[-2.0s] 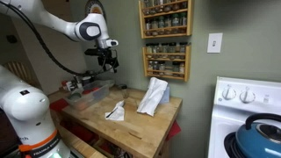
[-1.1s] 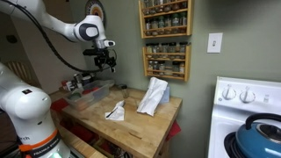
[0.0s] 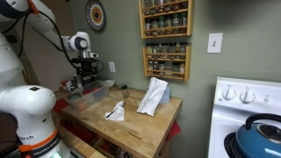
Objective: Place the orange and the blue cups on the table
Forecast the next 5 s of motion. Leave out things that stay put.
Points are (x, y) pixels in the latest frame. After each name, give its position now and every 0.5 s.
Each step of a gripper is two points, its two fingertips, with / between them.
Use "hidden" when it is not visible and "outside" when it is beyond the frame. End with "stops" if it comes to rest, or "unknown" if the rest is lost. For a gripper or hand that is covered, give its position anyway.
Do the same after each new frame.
blue cup: (95, 92) (95, 92) (95, 92) (95, 92) (95, 92) (94, 91) (95, 85) (98, 78) (99, 79) (109, 80) (108, 92)
orange cup: (95, 90) (95, 90) (95, 90) (95, 90) (95, 90) (94, 89) (95, 84) (97, 76) (99, 77) (109, 78) (108, 90)
gripper: (94, 80)/(83, 80) (96, 83)/(85, 83) (99, 88)/(89, 88) (102, 89)/(93, 88) (103, 91)/(96, 91) (101, 91)/(100, 91) (102, 85)/(101, 85) (103, 75)/(103, 75) (105, 76)/(104, 76) (116, 77)/(115, 77) (115, 89)/(114, 89)

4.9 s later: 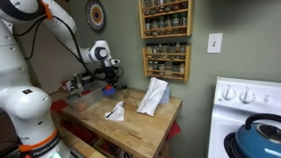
blue cup: (108, 91) (107, 97) (109, 101) (110, 101) (111, 101) (111, 101) (112, 102) stops
orange cup: (108, 89) (107, 95) (109, 99) (110, 100) (111, 100) (111, 100) (112, 100) (113, 100) (113, 99) (111, 94) (104, 96)
gripper: (115, 88)/(114, 88) (113, 95)/(113, 95) (115, 98)/(114, 98) (120, 96)/(115, 97) (117, 91)/(108, 91) (113, 94)/(104, 94) (114, 98)/(105, 97) (113, 99)/(108, 98) (110, 99)/(110, 99) (109, 93)/(109, 93) (99, 93)/(99, 92)

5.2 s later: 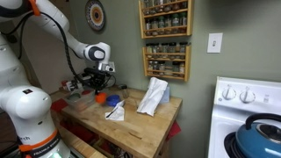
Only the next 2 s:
orange cup: (101, 98) (101, 104) (104, 107) stops
gripper: (97, 96)/(96, 96) (97, 101)/(97, 101) (101, 104)/(100, 104) (106, 97)/(98, 95) (110, 81)/(101, 80)

